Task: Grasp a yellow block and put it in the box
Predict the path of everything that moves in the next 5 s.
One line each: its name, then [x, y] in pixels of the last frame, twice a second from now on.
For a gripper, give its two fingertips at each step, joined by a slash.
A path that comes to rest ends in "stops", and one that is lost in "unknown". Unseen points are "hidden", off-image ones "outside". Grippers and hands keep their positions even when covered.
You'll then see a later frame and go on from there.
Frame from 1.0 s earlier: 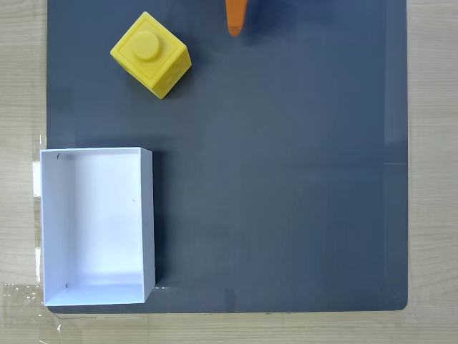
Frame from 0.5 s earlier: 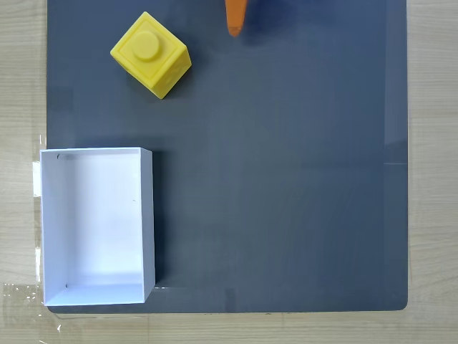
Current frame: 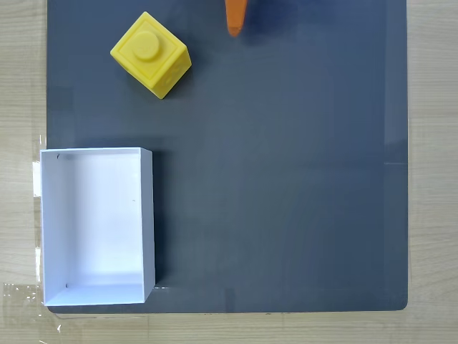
yellow block: [152, 56] [152, 56] [152, 56] [152, 56] [152, 56] [152, 56] [152, 56] [153, 58] [188, 76] [176, 124] [82, 210]
gripper: [234, 35]/[234, 36] [238, 73]/[238, 73] [181, 49]/[180, 50] [153, 38]/[150, 43] [159, 31]/[131, 83] [170, 27]/[148, 79] [177, 31]/[158, 80] [177, 41]/[160, 87] [181, 47]/[172, 75] [258, 84]/[261, 114] [100, 162]/[68, 182]

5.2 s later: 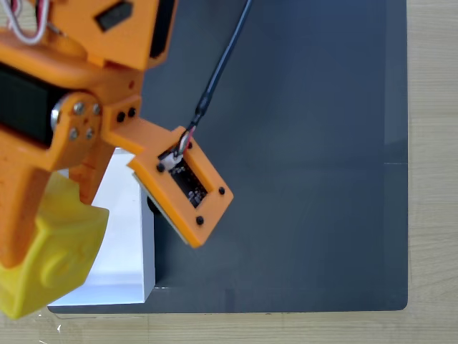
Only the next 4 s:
yellow block: [44, 244] [75, 250] [92, 247] [109, 258] stops
gripper: [75, 212]/[46, 238] [106, 235]/[89, 262] [104, 224]/[80, 260] [99, 229]/[62, 287] [113, 211]/[69, 275] [206, 77]/[206, 77] [264, 15]/[265, 15] [243, 30]/[244, 32] [242, 34]/[243, 36]

